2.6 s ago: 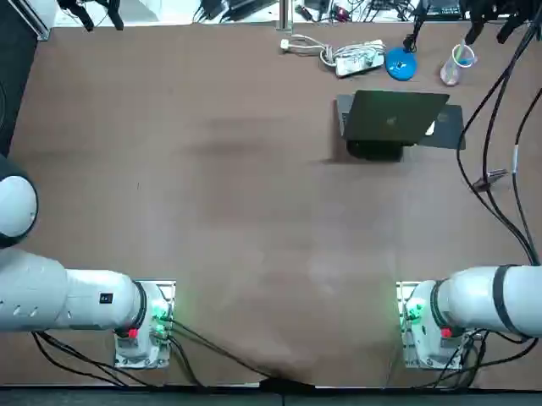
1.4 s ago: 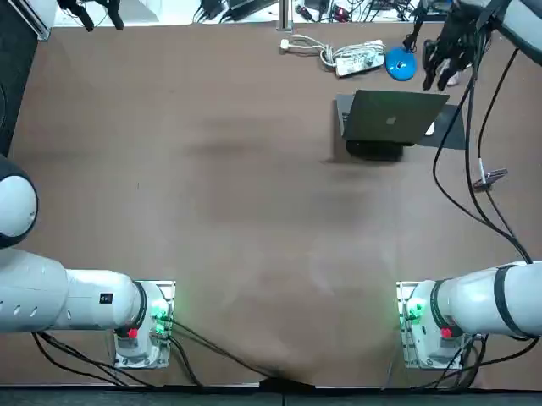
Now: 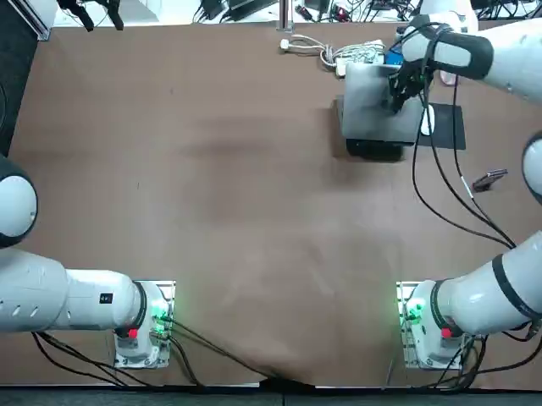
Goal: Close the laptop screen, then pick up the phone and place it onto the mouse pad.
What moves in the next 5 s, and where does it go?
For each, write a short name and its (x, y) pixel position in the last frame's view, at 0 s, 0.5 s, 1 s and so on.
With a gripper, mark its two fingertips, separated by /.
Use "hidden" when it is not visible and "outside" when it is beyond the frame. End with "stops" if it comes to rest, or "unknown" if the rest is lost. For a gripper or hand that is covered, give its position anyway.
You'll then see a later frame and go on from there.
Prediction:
dark gray laptop: (381, 105) (376, 118) stops
small lavender phone: (490, 179) (490, 179) (490, 179) (490, 179) (490, 179) (490, 179) (490, 179) (490, 179) (490, 179) (490, 178) (486, 154)
right gripper: (391, 109)/(396, 111) (389, 106)/(394, 106) (425, 98)/(431, 98) (465, 99)/(470, 98) (487, 113)/(491, 114) (501, 132)/(506, 134) (504, 137)/(509, 155) (500, 146)/(505, 173) (494, 159)/(499, 185) (489, 169)/(493, 185) (482, 151)/(485, 160)

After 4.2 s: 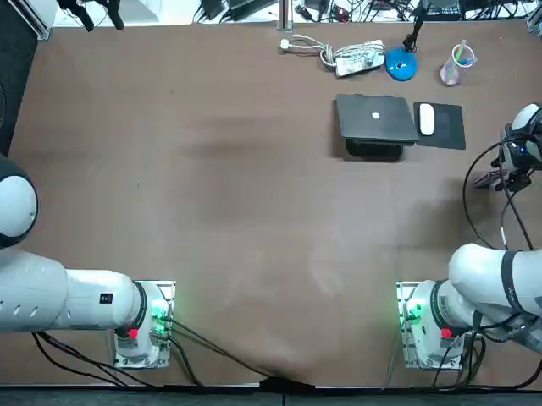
small lavender phone: (490, 179) (490, 177) (482, 131) (466, 104) (457, 96) (454, 104) (450, 112) (449, 115) (449, 119) stops
right gripper: (492, 165)/(496, 189) (487, 173)/(489, 182) (478, 129)/(481, 139) (463, 103)/(467, 113) (451, 95)/(456, 103) (448, 101)/(453, 110) (445, 107)/(451, 117) (458, 93)/(463, 98) (470, 79)/(475, 79) (478, 63)/(487, 61) (475, 42)/(495, 43)

